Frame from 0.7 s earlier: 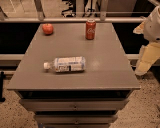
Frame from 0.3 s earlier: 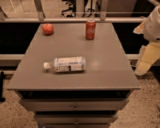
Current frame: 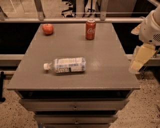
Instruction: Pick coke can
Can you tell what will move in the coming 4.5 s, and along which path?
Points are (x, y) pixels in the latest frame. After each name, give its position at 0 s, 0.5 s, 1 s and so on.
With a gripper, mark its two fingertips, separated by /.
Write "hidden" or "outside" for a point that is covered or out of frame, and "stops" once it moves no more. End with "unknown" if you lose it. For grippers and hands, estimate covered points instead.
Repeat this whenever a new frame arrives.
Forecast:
red coke can: (90, 29) (90, 29) (90, 29) (90, 29) (90, 29) (90, 29) (90, 29) (90, 29) (91, 29) (93, 27)
robot gripper with yellow fingers: (132, 71)/(132, 32) (118, 63)/(124, 32) (108, 57)/(118, 31) (102, 52)/(113, 29) (97, 47)/(109, 27) (91, 40)/(103, 25) (86, 36)/(97, 24) (83, 33)/(91, 24) (83, 31)/(88, 25) (86, 27)/(88, 24)

